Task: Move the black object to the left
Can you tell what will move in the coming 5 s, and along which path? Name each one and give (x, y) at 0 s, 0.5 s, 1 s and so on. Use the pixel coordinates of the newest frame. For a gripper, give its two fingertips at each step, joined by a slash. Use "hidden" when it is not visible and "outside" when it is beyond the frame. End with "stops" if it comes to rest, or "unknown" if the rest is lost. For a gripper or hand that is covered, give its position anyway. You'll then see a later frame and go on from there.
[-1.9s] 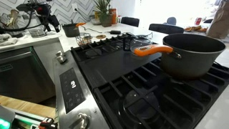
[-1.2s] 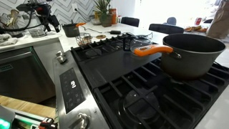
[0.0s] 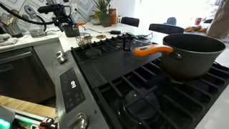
black wire basket: (84, 39) (84, 39) (84, 39) (84, 39) (84, 39) (84, 39) (82, 37) (78, 34) (74, 31) (70, 31) (67, 31)
gripper: (74, 31)/(64, 32) (79, 35)/(69, 35) (80, 37)/(74, 37) (78, 39)/(77, 39) (79, 40)/(78, 40) (79, 40)/(79, 40) (78, 38)/(78, 38) (72, 33)/(71, 33) (66, 30)/(66, 30) (65, 31)/(64, 31) (59, 33)/(59, 33)

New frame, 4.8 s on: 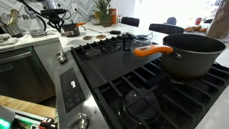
black wire basket: (68, 31) (66, 31) (63, 30) (61, 30) (60, 30) (60, 29) (62, 29) (64, 30) (66, 31) stops
gripper: (61, 32)/(60, 33) (58, 32)/(57, 32) (57, 32)/(56, 32) (55, 32)/(55, 32) (55, 32)/(55, 32) (57, 32)/(56, 32) (59, 31)/(59, 31) (61, 32)/(60, 32) (62, 34)/(62, 34) (63, 33)/(63, 34) (64, 32)/(61, 33)

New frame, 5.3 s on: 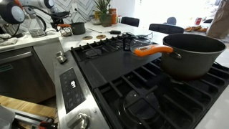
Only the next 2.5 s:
gripper: (63, 29)/(58, 32) (62, 22)/(54, 25) (58, 16)/(48, 18) (58, 13)/(48, 14) (59, 15)/(48, 16) (58, 16)/(48, 17)

